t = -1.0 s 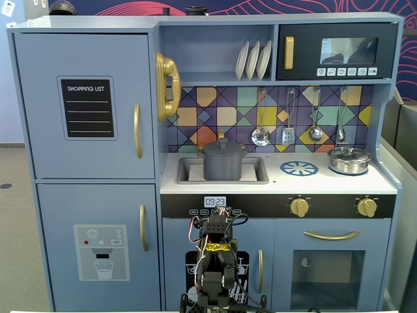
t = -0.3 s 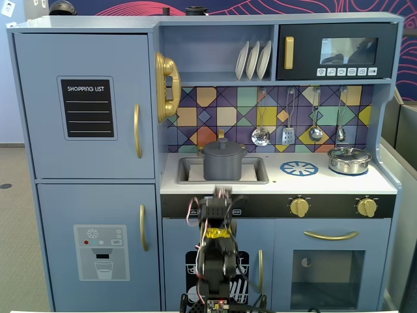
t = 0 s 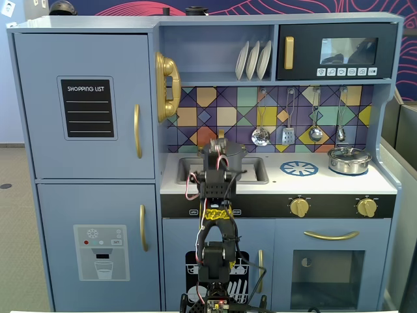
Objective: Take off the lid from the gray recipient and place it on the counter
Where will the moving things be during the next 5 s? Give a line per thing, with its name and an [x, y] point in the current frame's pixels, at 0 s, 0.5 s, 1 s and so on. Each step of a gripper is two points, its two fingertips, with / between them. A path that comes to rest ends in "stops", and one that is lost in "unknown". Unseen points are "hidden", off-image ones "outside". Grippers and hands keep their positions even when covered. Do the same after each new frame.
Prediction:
gray pot lid: [223, 147] [223, 147] [223, 147] [223, 147] [223, 147] [223, 147] [220, 142] [237, 141] [278, 151] [293, 170] [293, 178]
black robot gripper: [216, 179]/[222, 179] [211, 154]/[222, 154] [216, 145]/[229, 145] [217, 145]/[229, 145] [218, 144]/[228, 144] [220, 143]/[227, 143] [216, 137]/[224, 137] [233, 137]/[241, 137] [275, 146]/[283, 147] [290, 164]/[297, 166] [289, 171]/[297, 173]

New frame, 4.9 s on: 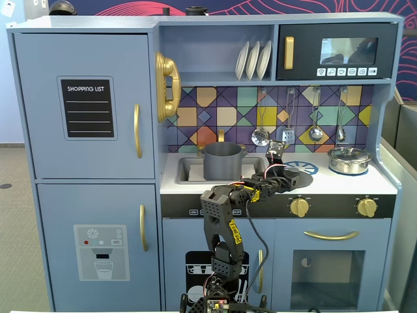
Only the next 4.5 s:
black robot gripper: [290, 172]/[298, 174] [283, 165]/[293, 168] [277, 159]/[288, 162] [270, 152]/[283, 156] [240, 194]/[248, 196] [215, 231]/[220, 231] [214, 244]/[219, 244] [214, 245]/[219, 245] [215, 250]/[220, 250] [215, 248]/[220, 248]

